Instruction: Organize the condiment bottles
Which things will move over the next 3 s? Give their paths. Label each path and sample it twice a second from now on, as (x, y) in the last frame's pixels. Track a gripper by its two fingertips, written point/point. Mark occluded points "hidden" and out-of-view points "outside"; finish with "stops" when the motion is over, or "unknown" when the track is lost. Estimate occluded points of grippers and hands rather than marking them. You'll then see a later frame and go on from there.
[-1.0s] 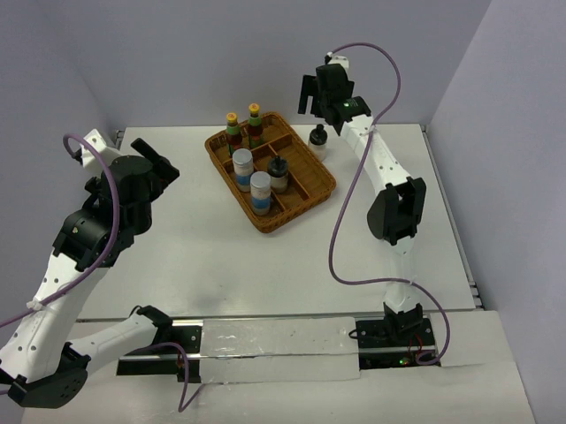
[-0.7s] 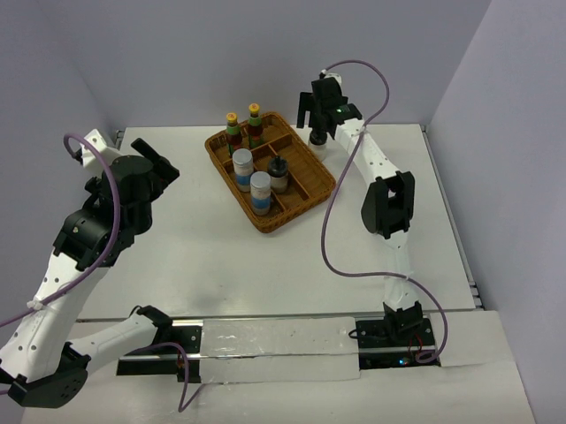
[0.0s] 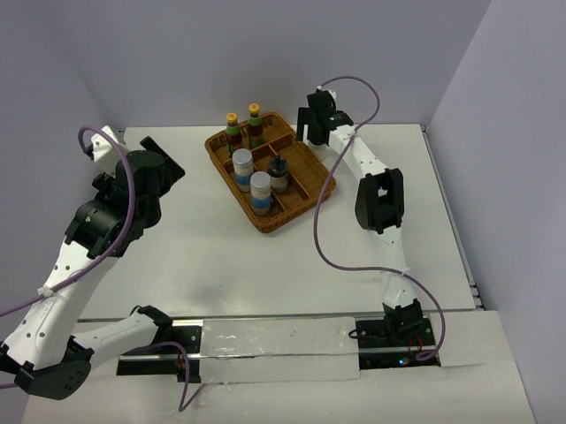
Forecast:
white shaker bottle with black cap: (317, 142) (317, 142) (319, 143) (312, 141) (301, 142) (301, 160) (301, 163)
robot's right gripper: (303, 138)/(329, 140) (307, 136)/(330, 138) (311, 136)/(329, 138) (320, 113)/(340, 116) (294, 135)/(313, 135) (293, 151)/(312, 151) (290, 151)/(317, 150)

